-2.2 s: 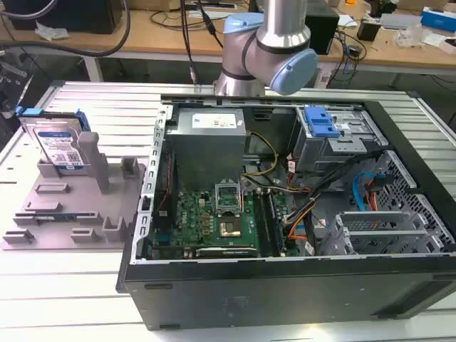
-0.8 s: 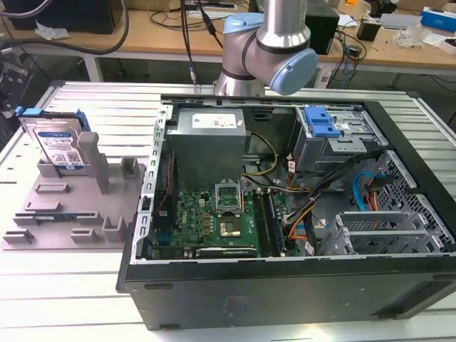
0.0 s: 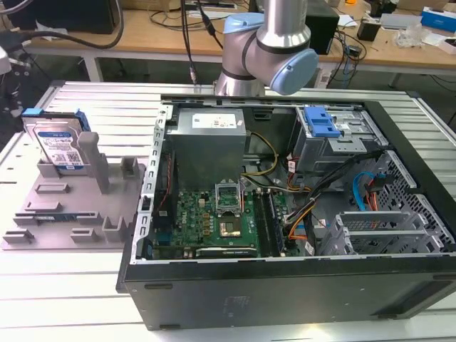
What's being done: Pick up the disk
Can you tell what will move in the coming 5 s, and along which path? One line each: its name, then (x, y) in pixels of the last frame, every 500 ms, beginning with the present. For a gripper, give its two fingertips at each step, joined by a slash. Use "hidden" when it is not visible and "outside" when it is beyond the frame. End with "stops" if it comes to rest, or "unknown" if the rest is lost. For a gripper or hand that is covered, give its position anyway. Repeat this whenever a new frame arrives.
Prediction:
gripper: (21, 128)/(0, 131) (26, 129)/(0, 134) (28, 129)/(0, 136) (28, 128)/(0, 139) (28, 128)/(0, 142) (28, 127)/(0, 143) (27, 126)/(0, 144) (27, 126)/(2, 145) (27, 126)/(6, 145) (30, 126)/(9, 145) (31, 126)/(12, 144)

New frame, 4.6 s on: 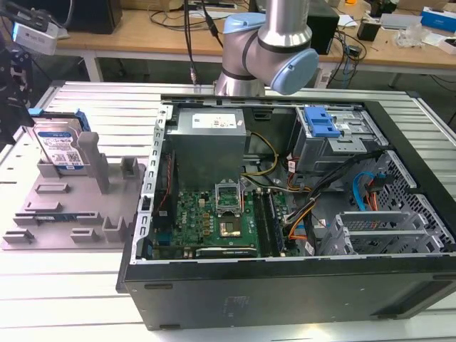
gripper: (30, 126)/(10, 145) (31, 126)/(12, 144) (33, 124)/(15, 141) (37, 118)/(20, 135) (43, 108)/(28, 123) (49, 99)/(35, 114) (52, 98)/(39, 112) (53, 96)/(41, 110) (49, 94)/(37, 108) (41, 97)/(28, 110) (40, 100)/(28, 114)

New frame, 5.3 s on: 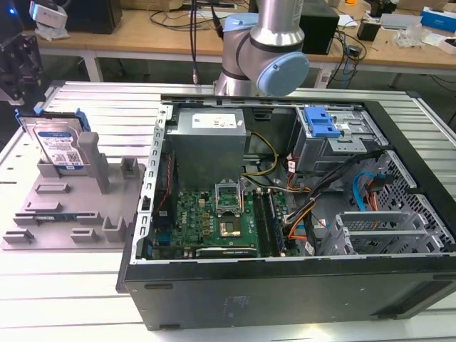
gripper: (40, 101)/(28, 115) (40, 103)/(29, 117) (41, 104)/(29, 118) (41, 106)/(29, 120) (41, 107)/(30, 121) (41, 109)/(31, 123) (42, 111)/(31, 125) (42, 112)/(32, 127) (43, 114)/(33, 128) stops

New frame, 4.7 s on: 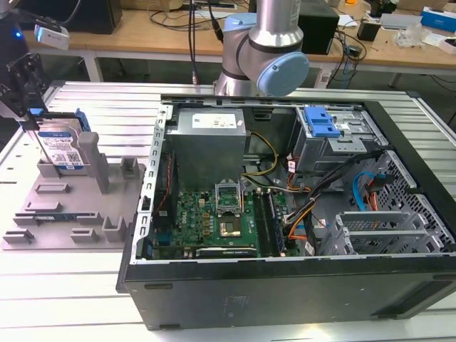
gripper: (43, 116)/(33, 130) (44, 118)/(34, 132) (45, 120)/(35, 133) (44, 121)/(36, 134) (43, 123)/(37, 134) (43, 124)/(37, 134) (42, 126)/(38, 135) (41, 127)/(38, 134) (41, 127)/(38, 134) (41, 126)/(38, 133) (38, 119)/(35, 127)

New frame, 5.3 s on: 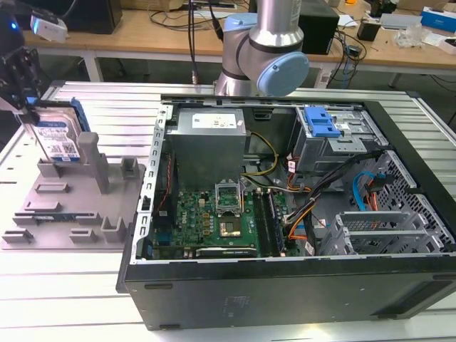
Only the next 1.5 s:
hard disk in blue caddy: (56, 132) (51, 118) (43, 100) (36, 79)
gripper: (36, 115)/(33, 123) (27, 100)/(24, 108) (15, 79)/(13, 87) (3, 55)/(2, 63)

